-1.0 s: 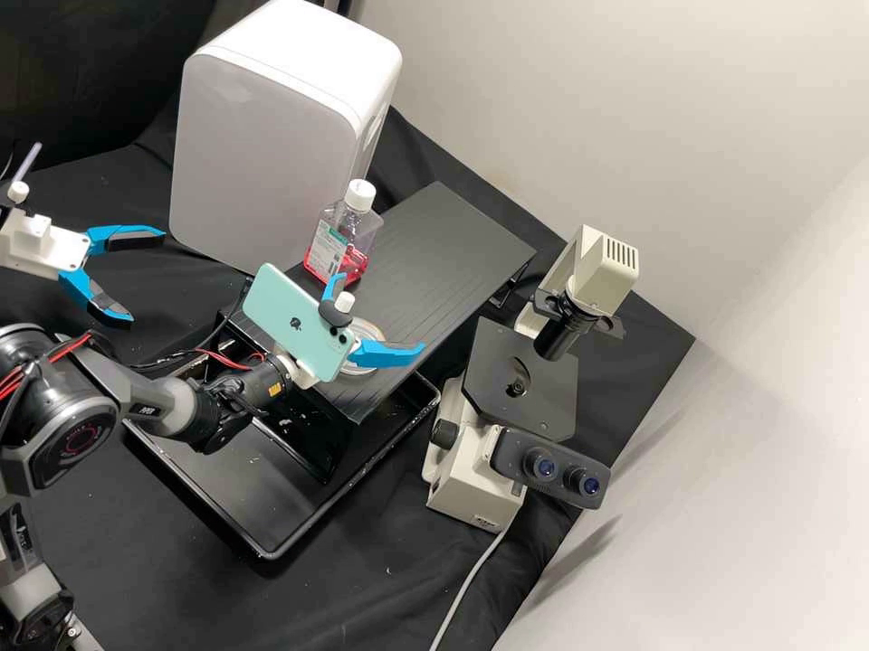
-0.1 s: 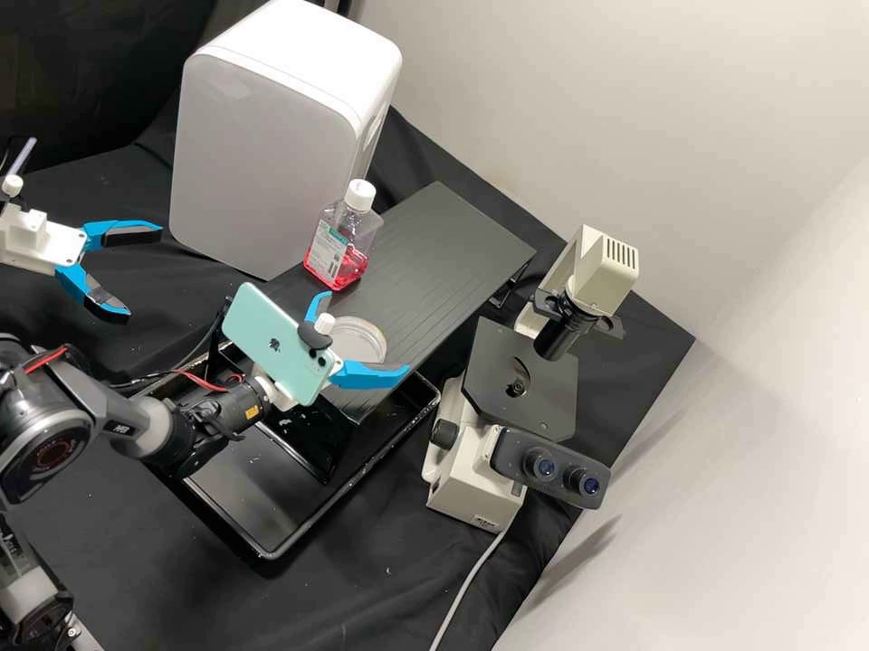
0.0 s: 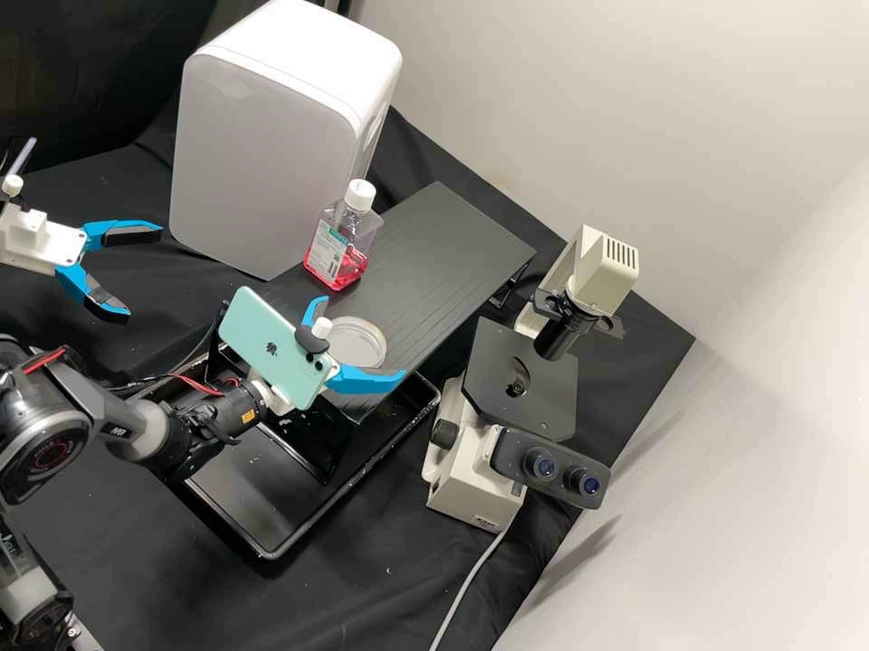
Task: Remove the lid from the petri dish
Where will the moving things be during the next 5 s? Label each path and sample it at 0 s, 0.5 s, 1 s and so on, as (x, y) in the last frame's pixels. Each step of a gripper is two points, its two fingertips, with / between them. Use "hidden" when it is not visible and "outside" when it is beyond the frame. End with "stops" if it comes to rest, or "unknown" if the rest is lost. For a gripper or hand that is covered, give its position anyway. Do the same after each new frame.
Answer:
robot's right gripper: (397, 374)/(323, 303) (391, 383)/(319, 312) (391, 380)/(318, 312) (395, 378)/(322, 309) (397, 378)/(325, 309) (392, 370)/(341, 319) (392, 370)/(341, 318) (391, 368)/(339, 317) (390, 369)/(338, 318) (398, 356)/(344, 302) (396, 356)/(342, 303)

